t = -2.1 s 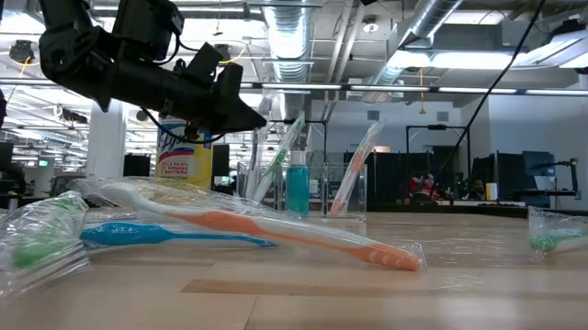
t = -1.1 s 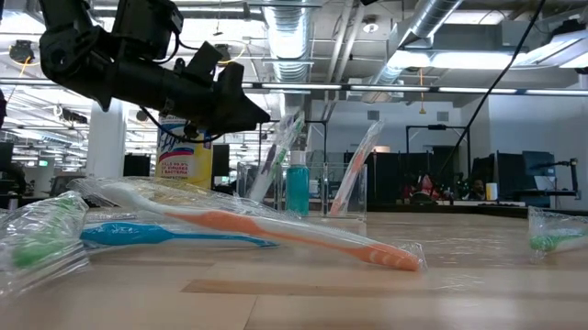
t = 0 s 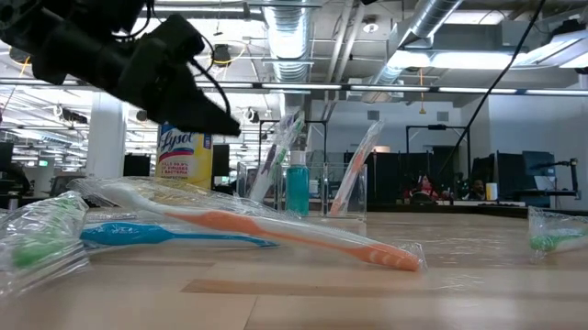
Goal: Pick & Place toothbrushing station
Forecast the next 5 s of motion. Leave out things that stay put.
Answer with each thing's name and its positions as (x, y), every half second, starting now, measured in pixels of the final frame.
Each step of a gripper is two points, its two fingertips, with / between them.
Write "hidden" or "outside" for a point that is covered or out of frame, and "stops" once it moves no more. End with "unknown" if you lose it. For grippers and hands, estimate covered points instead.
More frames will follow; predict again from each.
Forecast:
robot's left gripper: (239, 133)/(237, 127) (231, 149)/(221, 150) (219, 180)/(207, 183) (208, 194)/(193, 199) (205, 215)/(188, 220) (209, 210)/(191, 215) (201, 203)/(176, 208) (206, 199)/(182, 204) (207, 200)/(183, 204) (210, 216)/(187, 221) (200, 221)/(187, 224)

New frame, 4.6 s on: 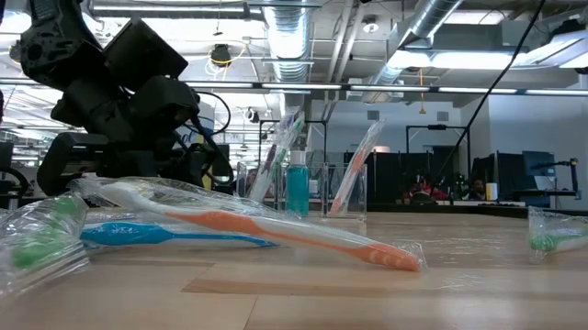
small teal mouthwash bottle: hidden hidden hidden (270, 110) (282, 90) (280, 93) (279, 93) (280, 93) (281, 91) (283, 85) (282, 81)
robot's left gripper: (207, 218)/(183, 224) (200, 220)/(188, 223) (216, 164)/(208, 160) (236, 119)/(237, 106) (246, 98)/(248, 81) (242, 100)/(245, 83) (241, 100)/(244, 83) (242, 100)/(245, 83) (244, 96)/(247, 79) (246, 78)/(250, 60) (246, 78)/(250, 60)
robot's right gripper: outside/(362, 0) outside/(361, 0) outside/(361, 0) outside outside/(346, 1) (308, 24)/(303, 27) (280, 50)/(275, 52) (274, 66)/(267, 67) (263, 70)/(258, 69) stops

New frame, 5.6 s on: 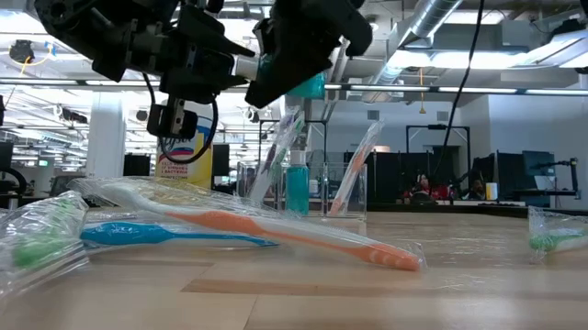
small teal mouthwash bottle: (281, 77) (282, 78) (281, 78) (281, 79) (280, 80) (280, 81) (278, 82) (288, 92) (304, 102) (313, 116) (311, 120)
robot's left gripper: (245, 78)/(249, 60) (244, 79)/(249, 61) (243, 83)/(249, 57) (246, 77)/(248, 48) (246, 47)/(244, 21) (220, 40)/(217, 16) (222, 32)/(218, 8) (227, 33)/(223, 10) (229, 31)/(225, 10) (231, 33)/(228, 12) (232, 27)/(229, 7)
robot's right gripper: (257, 102)/(251, 99) (252, 93)/(247, 91) (253, 94)/(250, 93) (254, 93)/(252, 94) (259, 102)/(257, 104) (249, 100)/(248, 103) (242, 87)/(244, 92) (255, 88)/(258, 92) (278, 97)/(283, 102) (291, 111)/(296, 114) (292, 113)/(297, 117)

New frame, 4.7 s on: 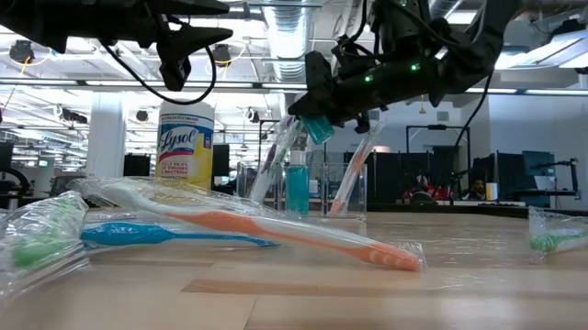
wrapped purple toothbrush: (270, 163) (269, 163) (265, 160) (265, 159) (265, 158) (265, 155) (267, 151) (273, 162) stops
small teal mouthwash bottle: (313, 117) (310, 121) (301, 132) (303, 152) (305, 172) (306, 185) stops
robot's right gripper: (291, 112)/(296, 116) (289, 114)/(294, 118) (279, 126)/(284, 130) (279, 126)/(285, 131) (278, 128)/(283, 132) (274, 123)/(279, 127) (272, 122)/(277, 126) (298, 113)/(302, 117) (395, 116)/(394, 120) (520, 157)/(511, 160) outside

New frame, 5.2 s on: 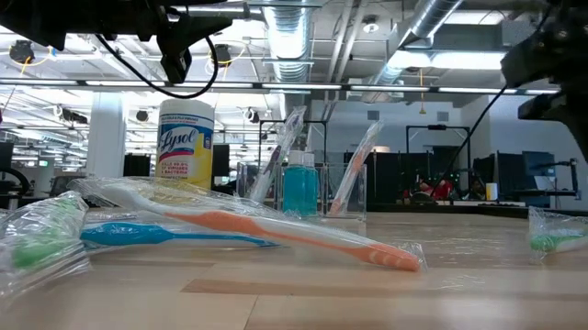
wrapped green toothbrush: (577, 238) (577, 238) (577, 238) (577, 238) (580, 237) (557, 231) (520, 195) (490, 172) (531, 233) stops
robot's left gripper: (231, 19)/outside (230, 20)/outside (230, 20)/outside (230, 21)/(226, 0) (230, 21)/(226, 0) (230, 21)/(226, 0) (230, 21)/(226, 0) (229, 18)/outside (226, 13)/outside stops
robot's right gripper: outside outside outside outside outside outside (563, 160)/(563, 160) (521, 107)/(521, 107) (554, 111)/(554, 111) outside/(579, 157) outside

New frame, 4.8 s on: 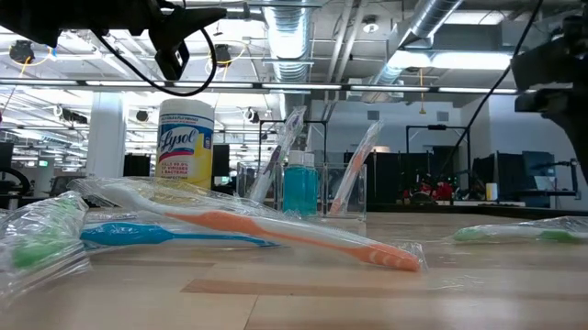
wrapped green toothbrush: (531, 233) (531, 233) (531, 233) (522, 214) (513, 195) (458, 127) (421, 82) (396, 62) (372, 47) (352, 37) (344, 44)
robot's left gripper: (225, 11)/outside (225, 11)/outside (225, 11)/outside (225, 11)/outside (226, 15)/outside (245, 17)/outside (291, 31)/(290, 7) (327, 41)/(327, 15) (330, 47)/(331, 21) (328, 55)/(329, 27) (325, 63)/(326, 46)
robot's right gripper: outside outside/(571, 211) outside/(571, 223) outside (553, 182)/(553, 182) (492, 116)/(492, 116) (448, 80)/(448, 80) (418, 48)/(418, 48) (388, 38)/(388, 38) (371, 35)/(371, 35) (368, 35)/(368, 35)

